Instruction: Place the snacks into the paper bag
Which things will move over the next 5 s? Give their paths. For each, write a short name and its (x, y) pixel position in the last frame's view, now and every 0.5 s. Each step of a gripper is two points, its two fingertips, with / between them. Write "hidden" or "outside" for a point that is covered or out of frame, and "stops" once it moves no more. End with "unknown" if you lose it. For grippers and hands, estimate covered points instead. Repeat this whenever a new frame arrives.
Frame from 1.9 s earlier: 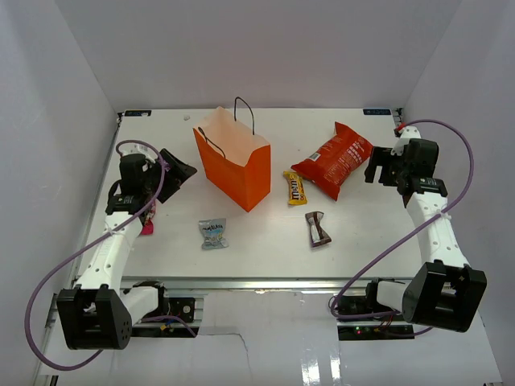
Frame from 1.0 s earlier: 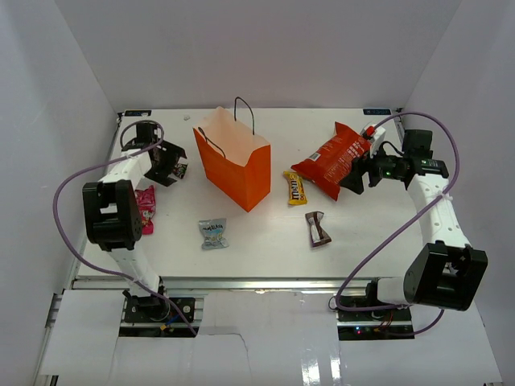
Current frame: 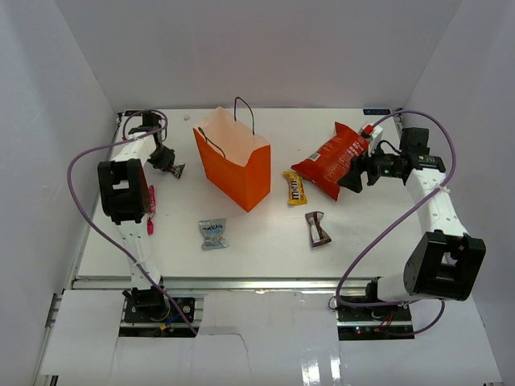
dark purple candy packet: (170, 166) (156, 143) (186, 104) (218, 101) hidden hidden hidden hidden hidden hidden hidden
yellow M&M's packet: (295, 187) (295, 187) (295, 187) (295, 187) (295, 187) (295, 187) (295, 187) (295, 187) (298, 184) (284, 127) (233, 124)
robot's left gripper: (166, 170)/(169, 166) (153, 144)/(156, 140) (176, 100)/(178, 95) (219, 100)/(222, 96) (226, 122)/(237, 109) (217, 97)/(237, 84) (161, 155)/(183, 143) (170, 193)/(191, 178) (172, 196)/(192, 181) stops
robot's right gripper: (337, 182)/(351, 168) (337, 181)/(350, 167) (337, 178)/(349, 164) (337, 180)/(350, 165) (337, 181)/(350, 167) (309, 193)/(322, 180) (289, 198)/(308, 194) (290, 192)/(306, 189) (297, 189)/(302, 187) (286, 133)/(289, 129) (235, 133)/(238, 127)

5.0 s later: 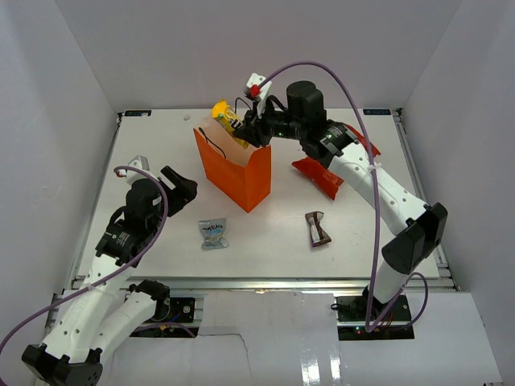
pink snack packet: hidden hidden (143, 199) (143, 199) (143, 199) (143, 201) (144, 196) (148, 142) (200, 86) (230, 118) (231, 143)
robot's left gripper: (175, 196)/(195, 182) (175, 201)/(195, 187) (146, 200)/(160, 182) (133, 200)/(144, 181) (136, 199)/(147, 182) (138, 202)/(146, 192) (142, 192)/(145, 188) (142, 135)/(144, 132) (200, 75)/(202, 72) (226, 109)/(229, 106) (213, 113)/(225, 100)
robot's right gripper: (234, 133)/(237, 127) (230, 143)/(240, 129) (291, 148)/(303, 128) (307, 194)/(319, 179) (308, 194)/(319, 178) (309, 193)/(321, 178) (312, 184)/(323, 169) stops

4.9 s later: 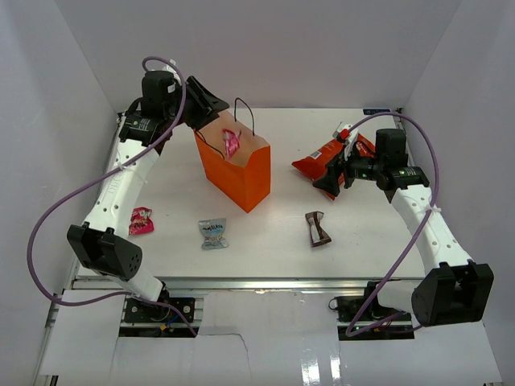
pink snack packet: (139, 221) (139, 221) (139, 221) (139, 220) (136, 222) (147, 201) (155, 97) (218, 96) (229, 138) (234, 163) (234, 163)
robot's left gripper: (217, 114)/(227, 104) (167, 138)/(178, 125) (143, 235)/(155, 211) (133, 226)/(146, 204) (136, 227)/(145, 213) (149, 202)/(153, 195) (161, 105)/(164, 100) (220, 104)/(225, 100) (226, 114)/(235, 104) (208, 97)/(228, 85) (166, 166)/(189, 155)
robot's right gripper: (313, 183)/(324, 166) (312, 188)/(324, 171) (311, 197)/(323, 182) (311, 198)/(323, 183) (312, 197)/(323, 183) (312, 192)/(323, 177) (312, 190)/(324, 174) (314, 191)/(325, 175) (314, 191)/(326, 174) (310, 200)/(322, 186) (309, 228)/(324, 218)

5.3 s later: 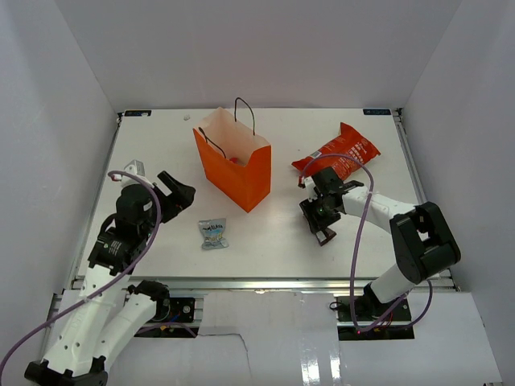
brown candy bar: (320, 228) (306, 201) (261, 125) (234, 133) hidden hidden hidden hidden hidden hidden hidden
silver-blue snack packet: (213, 233) (213, 233) (213, 233) (213, 233) (213, 233) (213, 233) (214, 235) (216, 213) (226, 167) (235, 107) (234, 117)
robot's left gripper: (172, 202)/(193, 188) (185, 233)/(204, 217) (192, 244)/(211, 229) (195, 247)/(214, 231) (196, 249)/(214, 236) (201, 239)/(215, 231) (207, 234)/(209, 233) (209, 219)/(211, 219) (218, 161)/(219, 161) (231, 102)/(232, 101) (226, 122)/(227, 122)
robot's right gripper: (312, 231)/(322, 225) (310, 214)/(311, 213) (254, 128)/(254, 125) (234, 144)/(239, 135) (251, 147)/(258, 130) (304, 196)/(311, 183) (308, 196)/(315, 183) (310, 196)/(317, 184) (311, 196)/(318, 184) (315, 194)/(322, 182) (317, 192)/(325, 181)

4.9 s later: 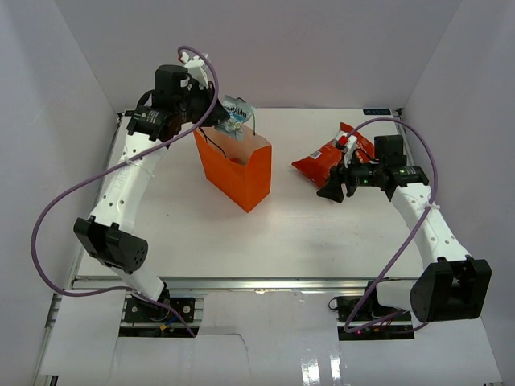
large red chip bag: (336, 159) (336, 159) (336, 159) (336, 159) (336, 159) (337, 159) (337, 161) (332, 168) (315, 164) (302, 135) (296, 81)
robot's left gripper: (227, 115)/(228, 115) (213, 121)/(232, 119) (184, 132)/(208, 130) (176, 189)/(194, 180) (180, 193)/(197, 182) (186, 197)/(202, 186) (190, 193)/(205, 183) (204, 182)/(218, 175) (210, 177)/(223, 171) (209, 170)/(222, 164) (209, 161)/(222, 156)
robot's right gripper: (317, 192)/(325, 181) (323, 179)/(333, 168) (308, 167)/(316, 148) (307, 169)/(311, 151) (304, 168)/(310, 152) (307, 172)/(311, 160) (312, 169)/(313, 167) (316, 155)/(316, 155) (309, 148)/(309, 148) (305, 116)/(305, 116) (306, 55)/(306, 55)

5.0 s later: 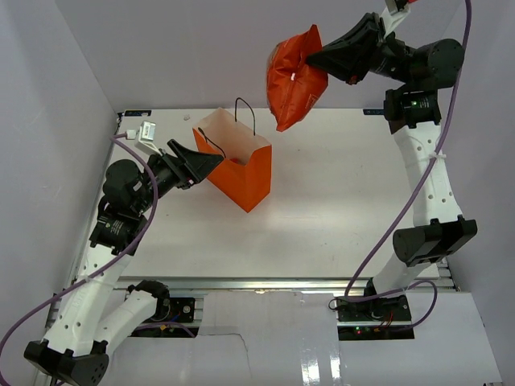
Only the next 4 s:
large red chip bag: (296, 78) (248, 76) (236, 91) (235, 117) (236, 132) (231, 145) (226, 143) stops
robot's left gripper: (209, 161)/(222, 156) (204, 162)/(216, 158) (199, 167)/(212, 163) (200, 171)/(213, 166) (200, 173)/(214, 168) (198, 173)/(211, 168) (193, 180)/(209, 173) (173, 195)/(197, 186) (173, 197)/(197, 190)
robot's right gripper: (306, 55)/(306, 55) (257, 50)/(257, 50) (241, 66)/(241, 66) (237, 93)/(237, 93) (236, 108)/(236, 108) (236, 116)/(235, 106) (273, 118)/(284, 95) (341, 182)/(366, 172) (357, 178)/(386, 173)

